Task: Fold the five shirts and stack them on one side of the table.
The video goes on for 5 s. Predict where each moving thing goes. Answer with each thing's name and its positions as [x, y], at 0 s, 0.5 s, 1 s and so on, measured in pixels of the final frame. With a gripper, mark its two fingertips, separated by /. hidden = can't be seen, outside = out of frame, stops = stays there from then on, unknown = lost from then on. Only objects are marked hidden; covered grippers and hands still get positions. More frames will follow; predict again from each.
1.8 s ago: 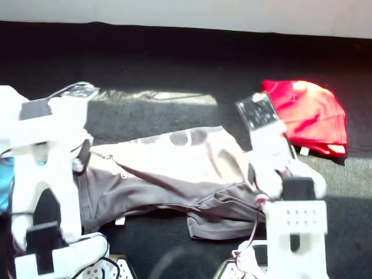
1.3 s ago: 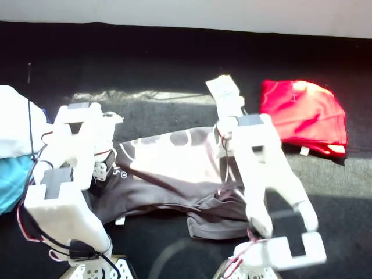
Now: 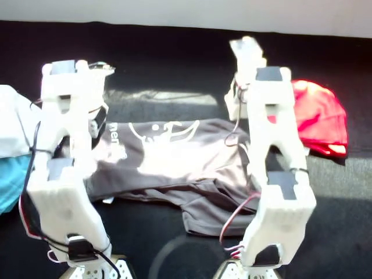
left gripper: [88, 148]/[94, 148] [84, 161]/[89, 161] [80, 173]/[85, 173] [76, 186]/[81, 186] stops
right gripper: [237, 131]/[242, 130] [228, 158]/[234, 155] [220, 185]/[227, 181] [212, 212]/[219, 206] [204, 216]/[212, 209] [198, 218]/[207, 211] [199, 216]/[208, 209] [200, 214]/[210, 207] [199, 219]/[208, 212] [196, 228]/[205, 221] [197, 230]/[205, 223]

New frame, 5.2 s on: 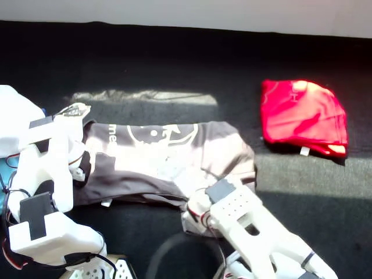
left gripper: [74, 186]/[80, 186] [74, 186]/[80, 186] [74, 186]/[80, 186] [74, 186]/[80, 186] [74, 186]/[80, 186] [74, 186]/[80, 186] [69, 189]/[74, 189] [59, 189]/[64, 188] [49, 186]/[54, 186] [45, 185]/[50, 184] [46, 185]/[51, 185]
right gripper: [198, 229]/[206, 223] [202, 225]/[210, 219] [206, 223]/[212, 218] [201, 228]/[206, 223] [209, 219]/[215, 215] [224, 182]/[230, 179] [234, 162]/[240, 160] [226, 158]/[232, 156] [210, 178]/[217, 175] [205, 220]/[213, 214] [200, 228]/[209, 221]

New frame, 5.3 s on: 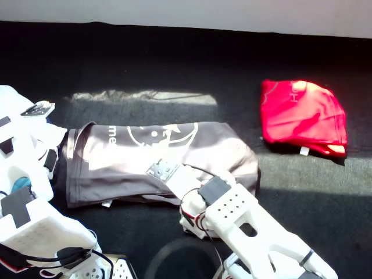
grey printed shirt: [171, 169] [171, 169] [171, 169] [167, 167] [163, 164] [158, 160] stops
left gripper: [46, 185]/[51, 185] [46, 185]/[51, 185] [46, 185]/[51, 185] [46, 185]/[51, 185] [46, 185]/[52, 185] [46, 185]/[52, 185] [46, 185]/[52, 185] [46, 185]/[52, 185] [43, 181]/[48, 180] [21, 174]/[26, 172] [7, 169]/[12, 167]
right gripper: [196, 233]/[206, 226] [209, 239]/[219, 232] [212, 237]/[217, 234] [213, 216]/[218, 212] [214, 194]/[219, 191] [199, 164]/[204, 162] [216, 143]/[224, 139] [220, 166]/[228, 163] [231, 184]/[238, 181] [238, 179]/[246, 177] [240, 190]/[247, 189]

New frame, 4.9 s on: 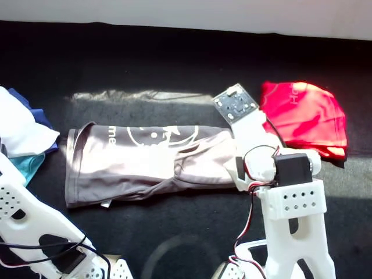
grey printed shirt: [158, 160] [158, 160] [158, 160] [158, 160] [158, 160] [158, 160] [158, 160] [159, 160] [157, 161] [160, 161] [179, 161]
left gripper: [1, 178]/[6, 176] [29, 133]/[34, 131] [77, 139]/[91, 137] [67, 141]/[79, 137] [60, 145]/[71, 140] [63, 156]/[77, 151] [67, 159]/[81, 155] [73, 158]/[83, 155] [71, 155]/[76, 153] [87, 150]/[92, 149] [156, 147]/[160, 148]
right gripper: [240, 189]/[248, 188] [238, 194]/[245, 192] [228, 175]/[235, 173] [227, 174]/[235, 172] [227, 174]/[234, 171] [227, 176]/[235, 174] [227, 177]/[235, 175] [231, 180]/[239, 177] [241, 188]/[249, 186] [257, 203]/[264, 203] [273, 218]/[280, 218]

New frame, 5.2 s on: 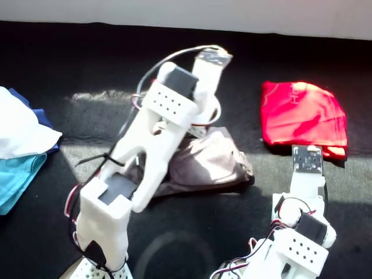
grey printed shirt: [186, 161] [195, 160] [194, 158] [194, 160] [194, 160] [194, 162] [194, 164] stops
left gripper: [183, 145]/[188, 148] [218, 156]/[223, 159] [205, 129]/[220, 137] [150, 147]/[160, 149] [166, 171]/[172, 174] [185, 178]/[190, 181] [191, 182]/[196, 184] [194, 185]/[199, 188] [129, 157]/[135, 159] [85, 143]/[91, 143] [76, 142]/[82, 141]
right gripper: [279, 223]/[287, 224] [275, 231]/[282, 231] [275, 231]/[282, 232] [275, 231]/[282, 232] [275, 231]/[282, 232] [275, 231]/[282, 232] [275, 231]/[282, 232] [274, 231]/[282, 232] [247, 209]/[256, 208] [213, 181]/[225, 177] [200, 170]/[210, 166]

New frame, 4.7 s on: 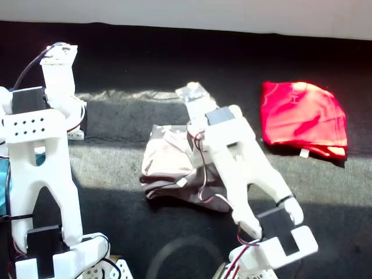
right gripper: [200, 170]/[213, 164] [201, 170]/[208, 167] [214, 186]/[220, 183] [228, 202]/[233, 199] [234, 214]/[241, 211] [226, 182]/[235, 179] [218, 161]/[229, 158] [213, 156]/[223, 153] [211, 151]/[220, 148] [214, 147]/[221, 145] [210, 151]/[218, 148]

